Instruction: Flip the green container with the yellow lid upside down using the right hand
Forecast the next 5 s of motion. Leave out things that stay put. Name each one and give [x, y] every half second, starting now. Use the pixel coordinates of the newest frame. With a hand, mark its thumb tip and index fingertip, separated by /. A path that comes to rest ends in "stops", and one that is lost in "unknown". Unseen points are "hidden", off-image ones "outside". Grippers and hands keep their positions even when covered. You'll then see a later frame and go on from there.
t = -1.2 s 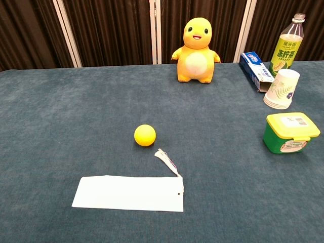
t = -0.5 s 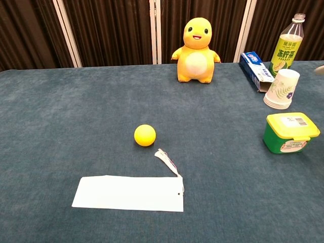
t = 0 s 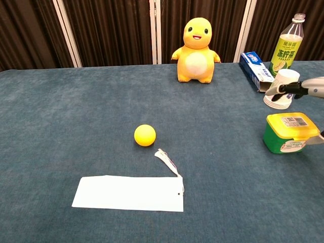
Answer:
green container with yellow lid: [290, 133] [290, 129] [296, 132] [293, 136] [286, 133] [286, 133] [284, 131] [294, 134] [305, 145] [306, 147] [306, 142]
right robot hand: [306, 142]/[266, 94] [296, 135]/[273, 108] [306, 132]/[277, 109] [313, 125]/[276, 91] [314, 130]/[269, 81] [304, 152]/[265, 110] [291, 144]/[264, 113] [305, 142]/[272, 115] [316, 144]/[277, 123] [317, 135]/[277, 108] [318, 119]/[277, 80]

